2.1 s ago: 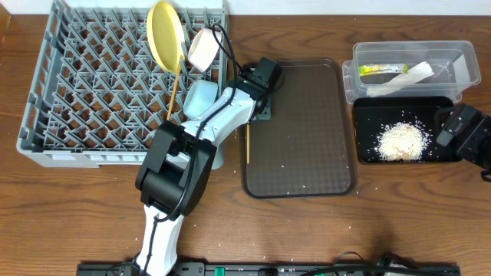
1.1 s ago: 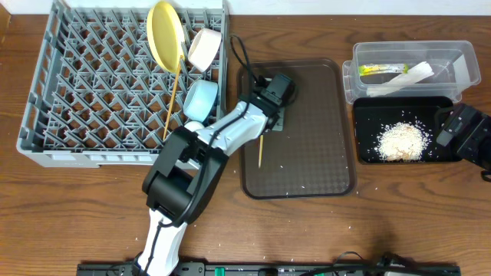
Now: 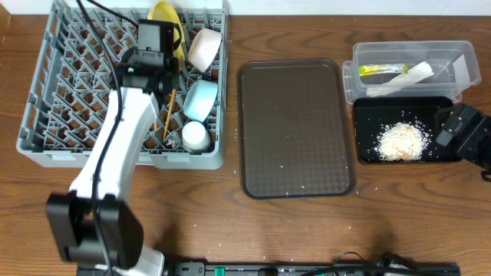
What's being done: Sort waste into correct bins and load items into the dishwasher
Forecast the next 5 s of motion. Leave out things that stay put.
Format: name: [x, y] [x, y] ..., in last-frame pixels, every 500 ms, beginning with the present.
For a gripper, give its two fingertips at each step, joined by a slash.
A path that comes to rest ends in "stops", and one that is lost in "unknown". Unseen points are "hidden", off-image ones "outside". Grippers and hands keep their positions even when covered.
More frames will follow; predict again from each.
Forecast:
wooden chopstick: [155, 87] [161, 99] [167, 110] stops
left gripper: [152, 83]/[158, 83] [154, 84]/[165, 85] [146, 85]/[170, 87] [137, 98]/[169, 100] [127, 118]/[161, 116] [98, 122]/[141, 123] [101, 135]/[144, 134] [113, 152]/[152, 146] [119, 159]/[157, 152] stops

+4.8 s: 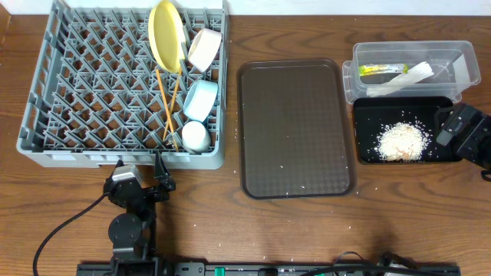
right gripper: [439, 141]/[453, 113] [439, 140]/[453, 112] [400, 147]/[429, 120] [355, 163]/[402, 142] [340, 167]/[384, 152] stops

